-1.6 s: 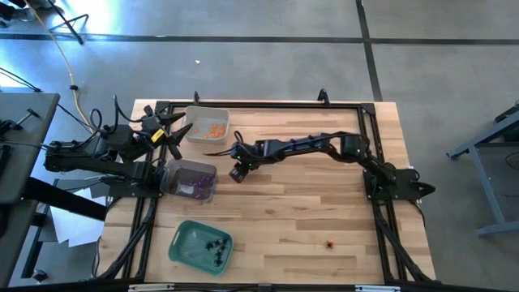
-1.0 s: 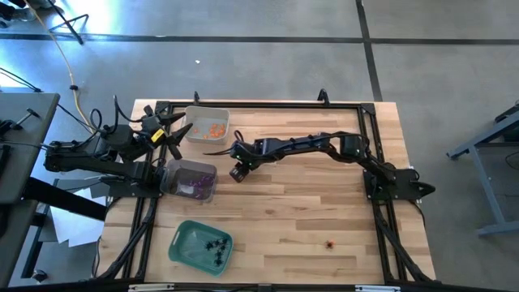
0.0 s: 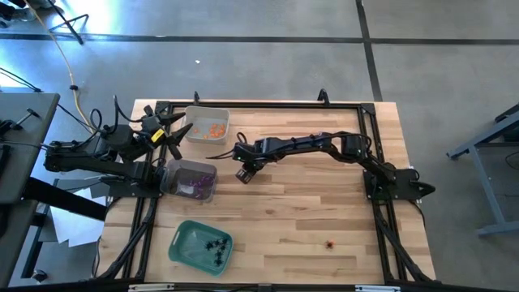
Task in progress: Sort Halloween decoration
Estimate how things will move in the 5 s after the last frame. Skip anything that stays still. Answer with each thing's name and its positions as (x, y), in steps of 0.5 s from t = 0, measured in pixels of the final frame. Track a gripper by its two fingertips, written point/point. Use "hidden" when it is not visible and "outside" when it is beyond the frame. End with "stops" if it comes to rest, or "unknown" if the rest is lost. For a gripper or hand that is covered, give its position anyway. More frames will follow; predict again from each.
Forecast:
white translucent bin: (207, 125) (207, 125) (207, 125) (207, 125) (207, 125) (207, 125) (207, 125) (207, 125) (207, 124) (207, 124) (219, 121)
robot's right gripper: (251, 171)/(253, 169) (252, 170)/(252, 170) (250, 166)/(250, 166) (234, 154)/(234, 154) (217, 121)/(217, 121) (215, 118)/(215, 118) (215, 118)/(215, 118) (215, 119)/(215, 119) (212, 125)/(215, 121) (215, 124)/(222, 118) (236, 132)/(238, 130)

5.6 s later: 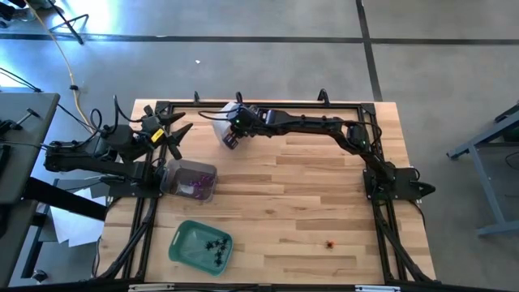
white translucent bin: (229, 124) (228, 125) (228, 125) (228, 126) (218, 122) (208, 119) stops
robot's right gripper: (232, 126)/(232, 126) (230, 123)/(230, 123) (225, 119)/(225, 119) (223, 118)/(223, 117) (224, 117)/(224, 116) (224, 117)/(224, 117) (226, 118)/(226, 118) (252, 127)/(253, 126) (308, 150)/(308, 149) (337, 193)/(337, 193) (327, 232)/(328, 232)

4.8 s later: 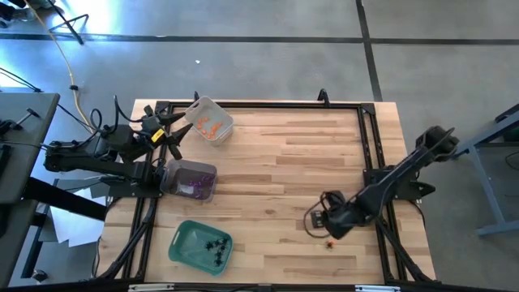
black toy spider: (329, 244) hidden hidden hidden hidden hidden hidden hidden hidden hidden (218, 248)
robot's right gripper: (322, 222)/(322, 222) (327, 245)/(331, 245) (327, 247)/(334, 247) (327, 247)/(334, 246) (328, 248)/(332, 247) (329, 248)/(329, 248) (322, 239)/(323, 239) (280, 222)/(280, 222) (245, 232)/(245, 232) (226, 247)/(226, 247) (221, 248)/(221, 248)

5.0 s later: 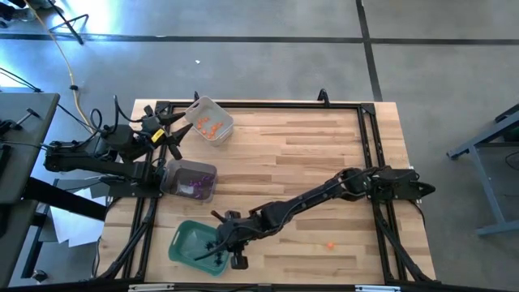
robot's right gripper: (221, 248)/(221, 248) (223, 250)/(222, 244) (231, 239)/(231, 231) (254, 226)/(255, 219) (248, 226)/(249, 219) (278, 218)/(281, 213) (321, 233)/(325, 230) (330, 246)/(335, 242) (329, 246)/(332, 243) (328, 244)/(328, 244) (329, 241)/(329, 241)

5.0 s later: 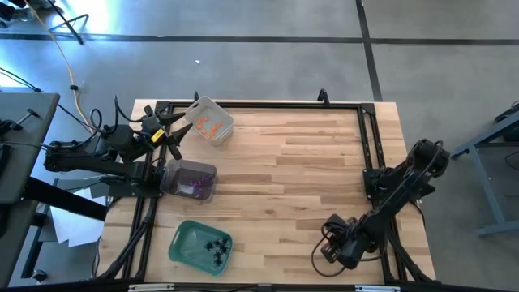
small orange pumpkin: hidden hidden (307, 208) (301, 185) hidden hidden hidden hidden hidden (214, 118) hidden
robot's right gripper: (329, 241)/(329, 241) (330, 231)/(330, 231) (318, 216)/(318, 216) (303, 184)/(303, 184) (287, 151)/(287, 151) (262, 130)/(262, 130) (243, 120)/(243, 120) (235, 112)/(235, 112) (217, 110)/(217, 110) (217, 117)/(217, 117) (226, 122)/(226, 122)

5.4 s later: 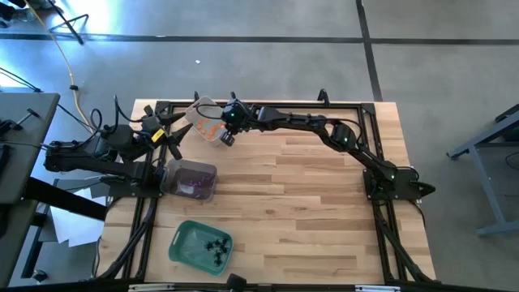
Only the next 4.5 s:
robot's right gripper: (226, 125)/(226, 125) (223, 124)/(223, 124) (221, 126)/(224, 121) (220, 126)/(223, 120) (222, 123)/(226, 117) (214, 121)/(217, 115) (201, 119)/(203, 113) (213, 126)/(216, 120) (249, 126)/(252, 120) (281, 141)/(283, 136)

